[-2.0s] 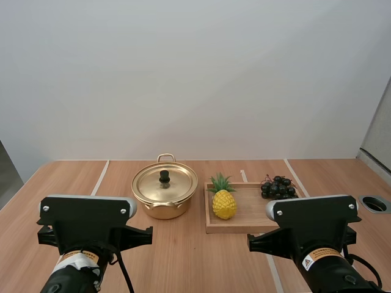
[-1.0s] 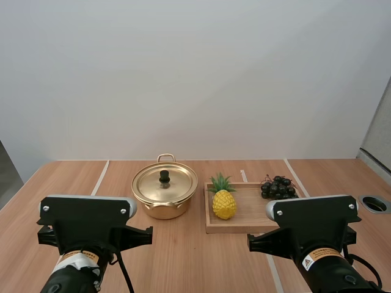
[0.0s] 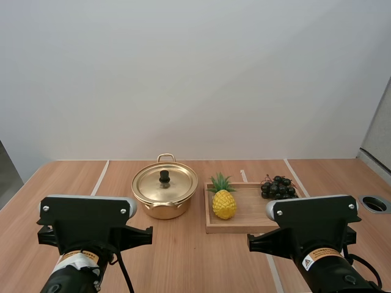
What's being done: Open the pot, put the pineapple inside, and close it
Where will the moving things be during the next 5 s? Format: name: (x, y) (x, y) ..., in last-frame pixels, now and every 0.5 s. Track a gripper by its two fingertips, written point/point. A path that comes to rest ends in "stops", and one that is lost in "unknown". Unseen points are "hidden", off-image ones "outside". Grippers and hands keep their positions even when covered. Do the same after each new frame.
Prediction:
robot's left gripper: (111, 208)/(111, 208) (111, 208)/(111, 208) (94, 208)/(123, 209) (89, 208)/(129, 209) (93, 207)/(132, 208) (76, 166)/(121, 167) outside/(60, 19) (32, 18)/(95, 24) (101, 68)/(142, 76) (135, 126)/(162, 136) (141, 146)/(164, 155)
robot's right gripper: (286, 216)/(286, 216) (285, 216)/(285, 216) (267, 217)/(303, 215) (266, 217)/(303, 215) (267, 204)/(305, 202) (274, 160)/(317, 157) (313, 121)/(373, 115) (277, 120)/(328, 109) (282, 108)/(338, 89) (277, 121)/(329, 102) (278, 126)/(330, 108)

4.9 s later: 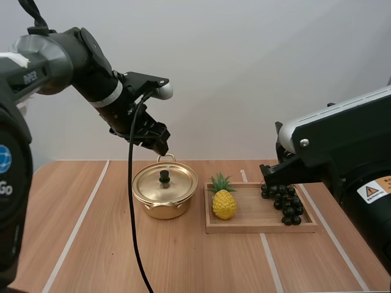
gold pot lid with black knob: (164, 182) (164, 182) (164, 182) (164, 182) (164, 182) (164, 182) (164, 182) (164, 182) (164, 182) (165, 180) (168, 80)
robot's left gripper: (140, 142)/(164, 152) (158, 159)/(179, 168) (150, 152)/(171, 164) (152, 161)/(171, 172) (151, 164)/(172, 173) (155, 163)/(175, 173) (157, 174)/(175, 184) (157, 174)/(176, 184) (158, 173)/(175, 183) (164, 174)/(171, 178) (166, 79)/(174, 84)
robot's right gripper: (279, 125)/(330, 107) (277, 133)/(327, 115) (278, 132)/(328, 115) (282, 134)/(333, 115) stops

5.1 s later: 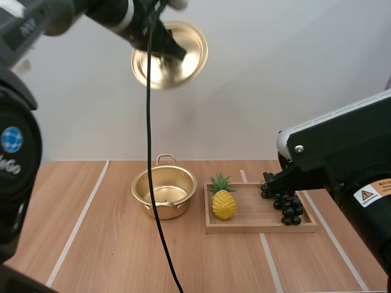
yellow toy pineapple: (223, 198) (223, 198) (223, 198) (223, 198) (223, 198) (223, 198) (222, 198) (223, 183) (224, 158) (225, 133) (262, 56)
robot's left gripper: (162, 33)/(172, 39) outside outside outside outside outside outside outside outside outside outside
robot's right gripper: (283, 134)/(334, 115) (276, 142)/(325, 133) (227, 161)/(261, 157) (217, 180)/(244, 180) (216, 195)/(241, 195) (210, 202)/(233, 199) (213, 196)/(235, 191) (211, 202)/(234, 198) (212, 207)/(232, 202) (209, 162)/(230, 158) (252, 35)/(285, 31)

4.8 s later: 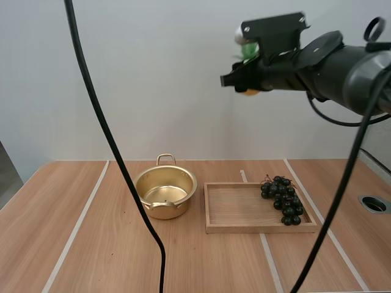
yellow toy pineapple: (250, 71) (280, 32) (202, 66) (186, 117) (170, 169) (167, 184) (167, 190) stops
robot's right gripper: (233, 75)/(261, 69) (260, 30)/(293, 29) (227, 48)/(256, 48) (147, 136)/(165, 132) (155, 186)/(170, 175) (161, 200)/(175, 190) (162, 203)/(175, 192) (155, 173)/(171, 160) (195, 62)/(222, 54) outside outside

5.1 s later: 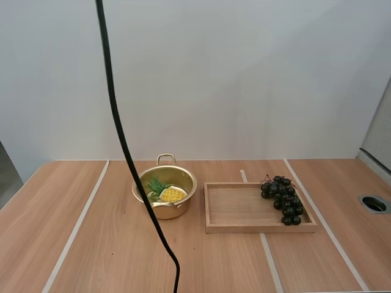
gold pot lid with black knob: hidden (154, 20) (159, 90) (160, 148) (160, 173) (163, 181) stops
robot's left gripper: outside (149, 19)/(161, 23) (156, 86)/(166, 89) (158, 145)/(166, 147) (158, 164)/(166, 167) (161, 175)/(169, 179) (161, 177)/(171, 182) (156, 165)/(177, 172) (141, 33)/(170, 45) outside outside

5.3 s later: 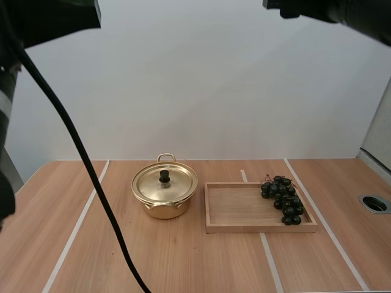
robot's left gripper: outside outside/(58, 30) (43, 108)/(101, 108) (61, 151)/(109, 149) (75, 161)/(120, 161) (94, 176)/(135, 176) (93, 178)/(133, 176) (97, 203)/(136, 200) (89, 212)/(128, 207) (94, 212)/(123, 208) (108, 210)/(108, 210)
robot's right gripper: outside (273, 89)/(317, 84) (264, 132)/(306, 124) (259, 143)/(302, 129) (256, 171)/(295, 157) (249, 188)/(287, 177) (249, 188)/(286, 177) (245, 202)/(282, 189) (248, 208)/(284, 196) (251, 208)/(288, 197) (270, 202)/(281, 198)

